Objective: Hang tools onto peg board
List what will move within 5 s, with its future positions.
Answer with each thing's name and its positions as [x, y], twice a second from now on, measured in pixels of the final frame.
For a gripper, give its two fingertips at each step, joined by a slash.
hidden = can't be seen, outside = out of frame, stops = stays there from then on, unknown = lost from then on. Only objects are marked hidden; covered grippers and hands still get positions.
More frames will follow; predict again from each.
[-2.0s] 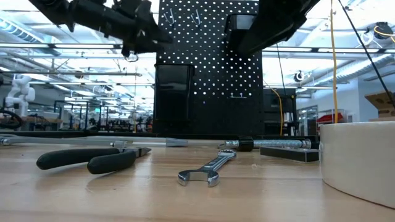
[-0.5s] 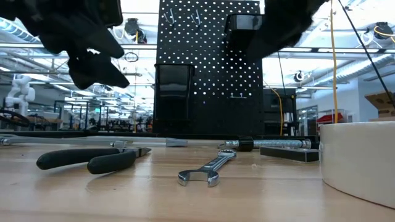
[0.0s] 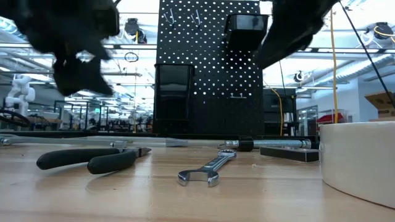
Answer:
black-handled needle-nose pliers: [96, 160] [96, 160] [96, 160] [95, 160] [90, 159] [99, 158] [108, 80] [84, 46] [82, 34] [102, 34] [120, 32]
robot's left gripper: [110, 95]/[107, 65] [102, 129]/[96, 108] [113, 134]/[108, 124] [108, 147]/[106, 150] [103, 159]/[103, 163] [101, 157]/[101, 157] [120, 87]/[120, 87] [78, 57]/[77, 56] [80, 49]/[79, 48] [102, 50]/[101, 49] [116, 46]/[115, 45]
robot's right gripper: [257, 63]/[260, 67] [250, 50]/[255, 59] [240, 45]/[245, 57] [240, 48]/[246, 60] [239, 48]/[245, 59] [239, 48]/[245, 59] [240, 48]/[244, 59] outside outside/[175, 28] [183, 13]/[177, 42] [185, 27]/[180, 52]

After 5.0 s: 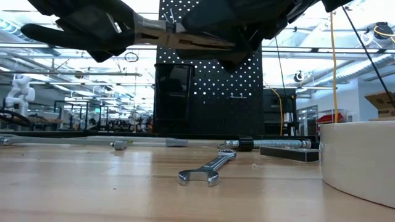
black-handled needle-nose pliers: [120, 32] [119, 32] [116, 33] [119, 32] [157, 16] [194, 1] hidden hidden hidden hidden hidden
robot's left gripper: [116, 46]/[115, 45] [116, 46]/[115, 45] [116, 49]/[115, 47] [118, 58]/[102, 38] [116, 1]/outside outside outside outside outside outside outside
robot's right gripper: [185, 27]/[180, 52] [186, 38]/[183, 51] [186, 42]/[184, 49] [192, 50]/[190, 57] [208, 55]/[205, 61] outside/[213, 0] outside outside stops

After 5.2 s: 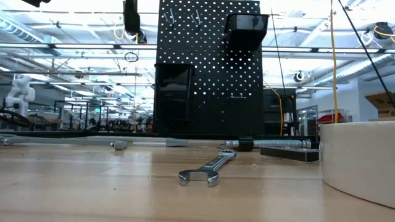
black-handled needle-nose pliers: hidden [213, 0] [210, 0] [204, 0] hidden [210, 0] [210, 0] [207, 0] [203, 0] [199, 1] [197, 7]
robot's left gripper: outside outside outside outside outside outside outside outside outside [181, 4]/outside [160, 15]/outside
robot's right gripper: outside outside outside outside outside outside outside/[222, 2] [208, 2]/[219, 10] [210, 6]/[214, 9] [214, 14]/[217, 16] [221, 27]/[222, 28]

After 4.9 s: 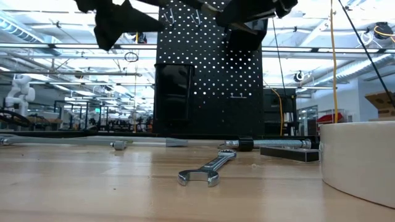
black-handled needle-nose pliers: [194, 4] [209, 18] [219, 3] [215, 6] [206, 27] [199, 39] [194, 38] [190, 37] [186, 31] [183, 47] [187, 44]
robot's left gripper: [164, 26]/[166, 5] [133, 4]/outside outside [180, 11]/outside [201, 31]/outside [188, 64]/[196, 21] [195, 73]/[203, 33] [199, 73]/[206, 35] [205, 70]/[211, 33] [206, 60]/[209, 44] [209, 55]/[210, 51]
robot's right gripper: [219, 23]/[222, 24] [238, 38]/[235, 40] [248, 20]/[240, 24] [251, 29]/[242, 32] [246, 62]/[238, 64] [241, 68]/[234, 69] [243, 66]/[236, 67] [234, 63]/[228, 65] [224, 58]/[218, 59] [219, 65]/[215, 66] [218, 63]/[212, 68]

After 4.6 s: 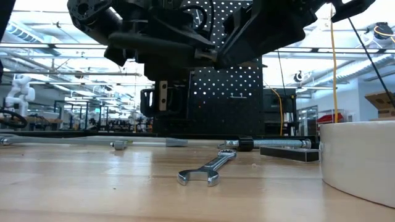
black-handled needle-nose pliers: [182, 51] [188, 42] [194, 34] hidden hidden hidden [222, 0] [232, 0] [218, 4] [219, 15] [221, 27]
robot's left gripper: [207, 59]/[207, 52] [210, 57]/[211, 52] [215, 38]/[215, 34] outside outside outside outside outside outside [243, 10]/outside [242, 14]/outside
robot's right gripper: [219, 64]/[215, 66] [223, 62]/[215, 69] outside/[259, 11] outside outside outside outside outside outside outside outside

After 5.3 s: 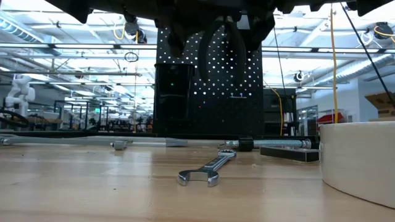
black-handled needle-nose pliers: [222, 34] [218, 31] [216, 27] [188, 12] [172, 8] [173, 20] [170, 34] [173, 54] [175, 65] hidden hidden
robot's left gripper: [239, 12]/[241, 4] [236, 9]/[236, 7] [233, 6]/[233, 4] outside outside [184, 16]/[184, 16] [178, 34]/[178, 34] [183, 48]/[184, 47] [182, 48]/[183, 47] [180, 36]/[181, 35] [181, 10]/[181, 7]
robot's right gripper: outside outside outside/[216, 1] outside outside outside outside outside outside outside/[244, 8] outside/[246, 11]

